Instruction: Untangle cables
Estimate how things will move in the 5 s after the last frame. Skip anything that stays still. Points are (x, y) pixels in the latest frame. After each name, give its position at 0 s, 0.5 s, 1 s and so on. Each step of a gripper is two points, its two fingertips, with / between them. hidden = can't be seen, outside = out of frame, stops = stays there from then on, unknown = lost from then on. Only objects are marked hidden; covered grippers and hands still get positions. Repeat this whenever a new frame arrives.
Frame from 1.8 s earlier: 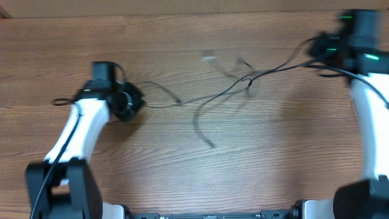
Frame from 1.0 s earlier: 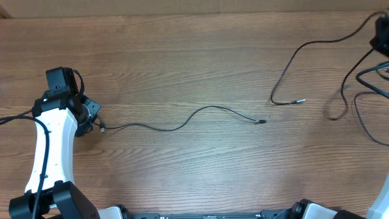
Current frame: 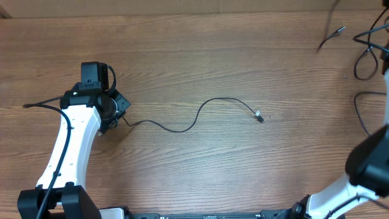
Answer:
short thin black USB cable: (185, 116) (188, 116) (190, 115) (189, 116) (197, 113) (218, 104) (239, 96) (235, 105) (231, 114) (226, 120) (212, 123)
long black cable with silver plug: (356, 35) (321, 33) (337, 21) (318, 31) (308, 37) stops
robot's left gripper: (119, 111)/(119, 111) (128, 109)/(128, 109) (134, 108)/(134, 108) (140, 116)/(141, 116) (148, 114)/(148, 114) (184, 90)/(184, 90) (217, 94)/(217, 94) (205, 97)/(207, 98) (176, 97)/(187, 91) (161, 104)/(177, 93) (156, 104)/(175, 93)
robot's right gripper: outside (335, 12)/(335, 12) outside outside (317, 22)/(338, 32) outside/(367, 12) (274, 62)/(296, 79) (236, 79)/(257, 89) (222, 93)/(240, 98) (216, 115)/(237, 111) (205, 123)/(225, 108)

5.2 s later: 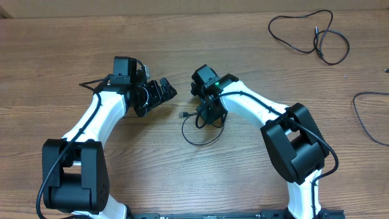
short thin black USB cable: (205, 125) (230, 111) (255, 103) (281, 96) (301, 90) stops
robot's right gripper: (208, 117)/(214, 112) (247, 108)/(247, 108) (306, 85)/(306, 85) (298, 72)/(325, 81) (320, 82)/(357, 92) (320, 129)/(362, 135) (305, 113)/(343, 114) (282, 123)/(317, 112) (284, 120)/(318, 117) (283, 122)/(316, 121) (283, 122)/(316, 121)

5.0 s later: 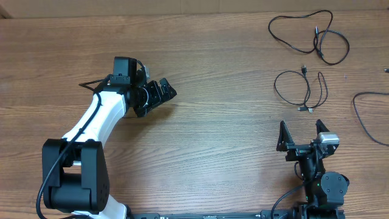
robot's left gripper: (155, 105)/(175, 93) (154, 106)/(175, 93) (152, 90)/(180, 90) (133, 120)/(163, 122) (123, 144)/(152, 144) (117, 131)/(146, 132) (117, 128)/(147, 130) stops

